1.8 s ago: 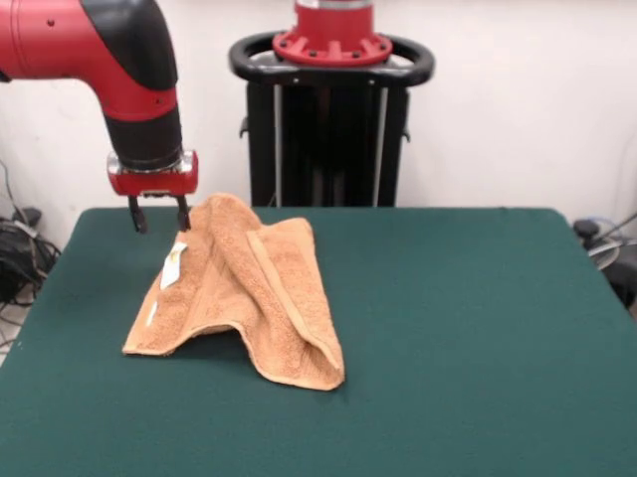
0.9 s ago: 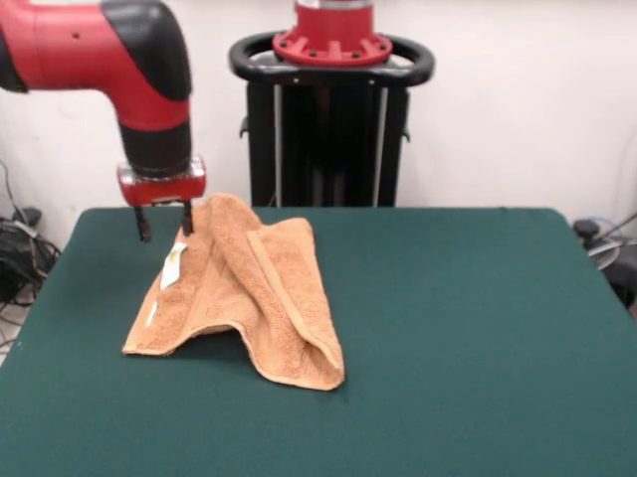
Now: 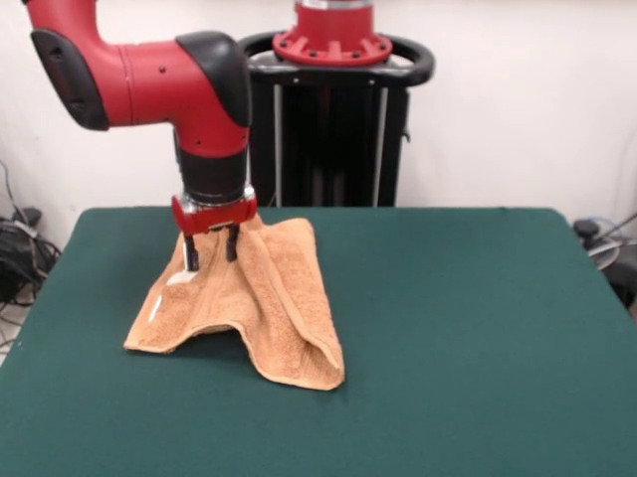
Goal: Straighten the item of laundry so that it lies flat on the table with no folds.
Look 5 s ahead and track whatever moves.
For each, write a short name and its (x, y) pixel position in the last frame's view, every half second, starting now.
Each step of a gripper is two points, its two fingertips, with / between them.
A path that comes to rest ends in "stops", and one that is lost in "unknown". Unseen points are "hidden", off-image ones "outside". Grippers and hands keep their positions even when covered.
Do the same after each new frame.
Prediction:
gripper: (234, 258)/(209, 267) (233, 259)/(209, 266) (232, 260)/(208, 267) (231, 260)/(206, 267) (231, 260)/(206, 268) (230, 261)/(206, 269) (225, 262)/(206, 270) stops

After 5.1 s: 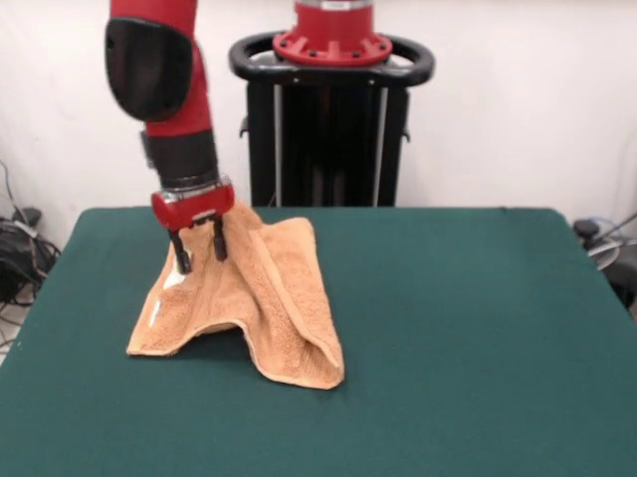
gripper: (219, 256)/(197, 267) (202, 224)/(182, 239) (151, 176)/(126, 187) (153, 160)/(128, 169) (184, 160)/(159, 167) (190, 166)/(165, 173) (202, 167)/(178, 174) (258, 170)/(236, 178) (270, 174)/(248, 182) (235, 179)/(210, 182) (231, 201)/(206, 199)

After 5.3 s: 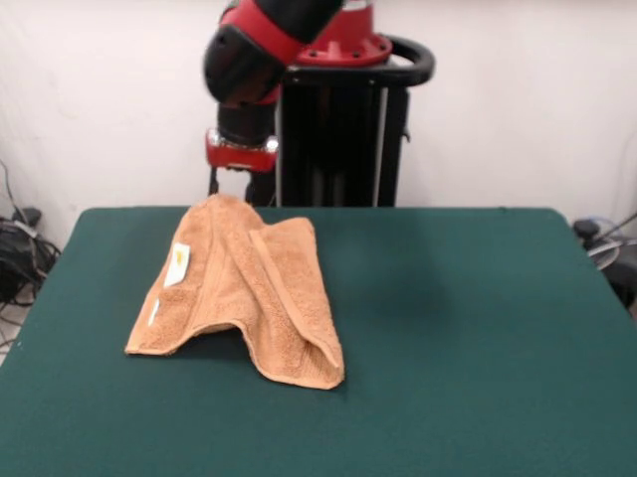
gripper: (245, 197)/(221, 196) (262, 161)/(241, 166) (261, 150)/(238, 154) (256, 157)/(233, 161) (254, 178)/(231, 182) (262, 207)/(239, 211) (270, 223)/(248, 227) (267, 227)/(245, 231) (259, 235)/(236, 239) (256, 240)/(233, 244) (255, 240)/(233, 245)

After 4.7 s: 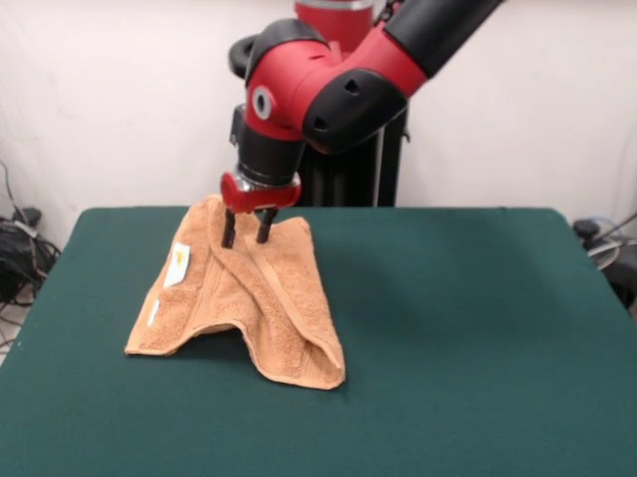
gripper: (256, 240)/(233, 244) (255, 240)/(233, 245) (254, 242)/(231, 246) (257, 243)/(232, 248) (260, 245)/(234, 249) (264, 247)/(237, 250) (271, 246)/(245, 250) (282, 247)/(256, 252) (282, 247)/(257, 252) (282, 247)/(257, 252) (271, 250)/(271, 250)

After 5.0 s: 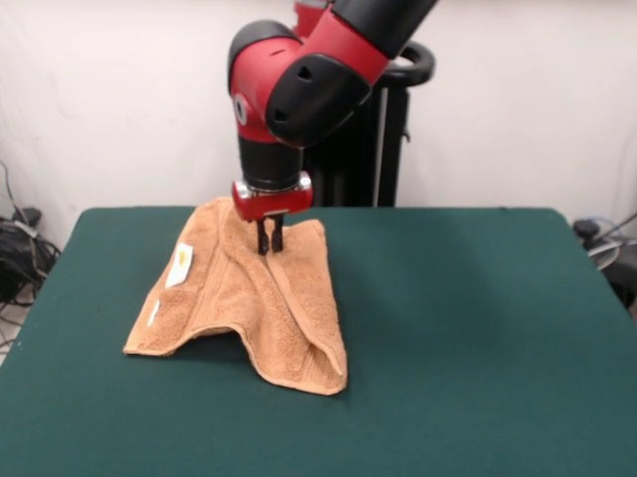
gripper: (271, 250)/(271, 250) (271, 250)/(271, 250) (273, 250)/(273, 250) (274, 250)/(274, 250) (273, 250)/(273, 250) (270, 249)/(270, 249) (272, 246)/(272, 246) (289, 239)/(289, 239) (292, 238)/(292, 238) (300, 235)/(300, 235) (297, 236)/(297, 236)

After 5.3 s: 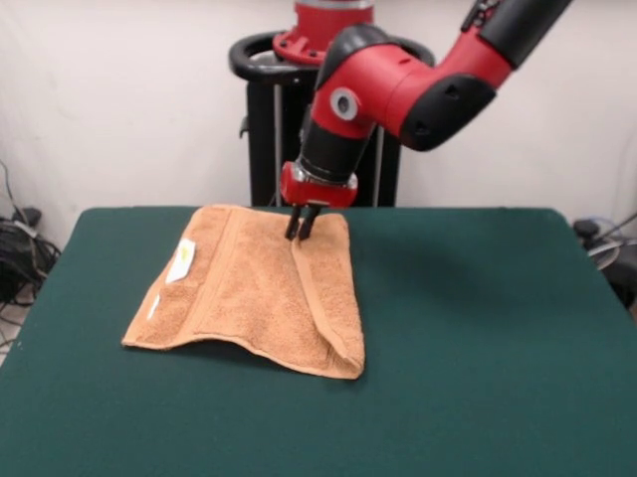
orange towel: (254, 285) (254, 285) (254, 284) (253, 282) (246, 274) stops
gripper: (295, 237)/(295, 237) (294, 237)/(294, 237) (294, 234)/(294, 234) (297, 228)/(297, 228) (301, 206)/(301, 206) (310, 207)/(310, 207) (312, 209)/(312, 209) (304, 205)/(304, 205) (311, 204)/(311, 204) (336, 227)/(336, 227) (347, 252)/(347, 252)

